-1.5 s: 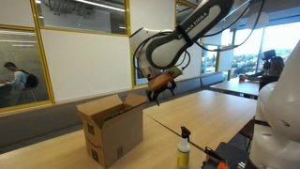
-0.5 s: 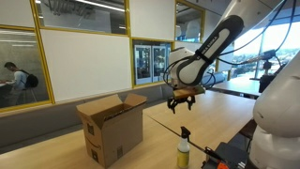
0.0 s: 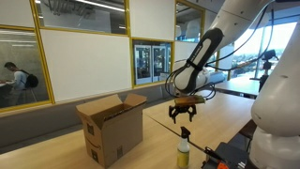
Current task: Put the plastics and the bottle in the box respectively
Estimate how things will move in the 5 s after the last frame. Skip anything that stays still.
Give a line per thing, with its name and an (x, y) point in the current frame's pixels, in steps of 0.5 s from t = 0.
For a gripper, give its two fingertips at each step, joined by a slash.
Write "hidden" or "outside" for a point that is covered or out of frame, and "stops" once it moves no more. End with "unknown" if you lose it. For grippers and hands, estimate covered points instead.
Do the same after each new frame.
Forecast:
gripper: (190, 121)/(175, 123) (190, 127)/(175, 128) (189, 130)/(174, 131) (190, 133)/(176, 134) (190, 134)/(176, 136) (189, 135)/(176, 136) (188, 134)/(175, 136) stops

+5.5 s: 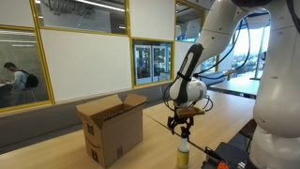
spray bottle with yellow label: (183, 150) (182, 151) (184, 148) (187, 143) (192, 127) (192, 112) (177, 99) (164, 90) (149, 89) (134, 95) (127, 103)
gripper: (187, 132)/(173, 134) (185, 136)/(178, 137) (187, 138)/(181, 139) (188, 129)/(183, 130) (198, 111)/(193, 113) (194, 97)/(188, 99) (178, 88)/(173, 90) (164, 78)/(160, 80) (148, 77)/(143, 80) (131, 83)/(127, 86) (123, 90)/(119, 93)

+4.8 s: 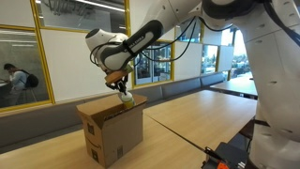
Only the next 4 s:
spray bottle with yellow label: (127, 99) (127, 109) hidden hidden hidden hidden hidden hidden hidden
gripper: (125, 87)/(120, 90) (125, 90)/(117, 96) (130, 88)/(119, 96) (144, 74)/(133, 82) (170, 61)/(158, 71) (198, 68)/(182, 78) (221, 86)/(201, 91) (229, 88)/(208, 90) (228, 88)/(208, 90)

